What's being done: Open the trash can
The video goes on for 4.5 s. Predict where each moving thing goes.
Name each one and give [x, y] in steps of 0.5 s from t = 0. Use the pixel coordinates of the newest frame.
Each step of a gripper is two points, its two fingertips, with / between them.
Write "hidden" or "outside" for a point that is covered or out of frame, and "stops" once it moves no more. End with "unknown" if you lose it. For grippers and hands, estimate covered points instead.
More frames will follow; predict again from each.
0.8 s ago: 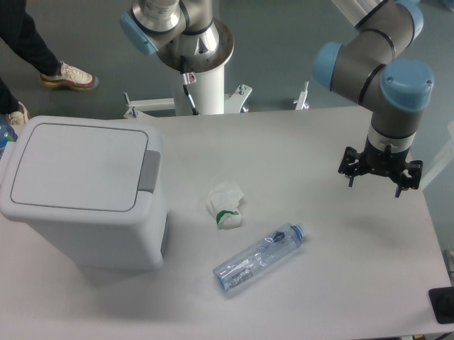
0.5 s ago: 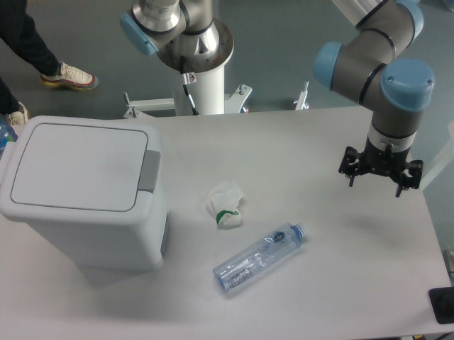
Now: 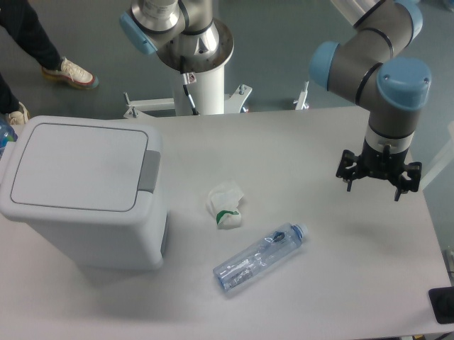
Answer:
white trash can lid: [80, 167] [80, 167] [80, 167] [80, 167] [80, 167] [80, 167] [80, 167] [68, 159] [36, 140] [18, 137]
gripper: [402, 194]/[357, 185] [385, 203]/[336, 204] [333, 206]/[280, 200] [265, 204]/[215, 198] [221, 180]/[173, 177] [212, 174]/[163, 171] [204, 178]/[157, 176] [204, 180]/[156, 178] [203, 180]/[156, 178] [261, 175]/[208, 171]

